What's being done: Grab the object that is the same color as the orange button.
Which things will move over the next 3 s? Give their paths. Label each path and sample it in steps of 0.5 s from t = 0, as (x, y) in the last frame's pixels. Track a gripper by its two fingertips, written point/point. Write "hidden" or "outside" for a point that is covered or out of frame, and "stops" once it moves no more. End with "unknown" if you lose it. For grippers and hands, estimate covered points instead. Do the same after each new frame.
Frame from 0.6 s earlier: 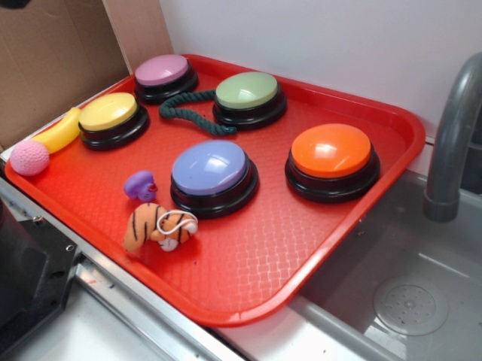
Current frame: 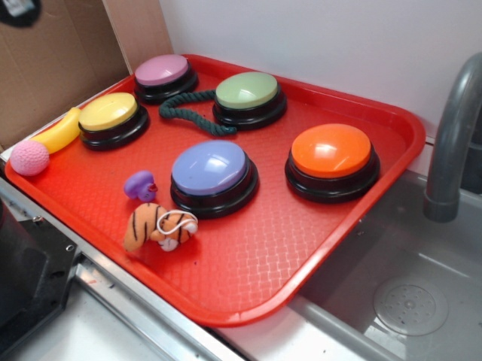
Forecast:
orange striped plush tiger: (159, 227) (159, 227) (158, 227) (157, 228) (158, 228) (153, 211) (131, 119)
robot's right gripper: outside/(31, 19) (89, 110)/(120, 140) (137, 184)/(170, 222) (145, 224)/(180, 261) (146, 242)/(175, 267) (142, 232)/(168, 255) (115, 131)/(144, 149)

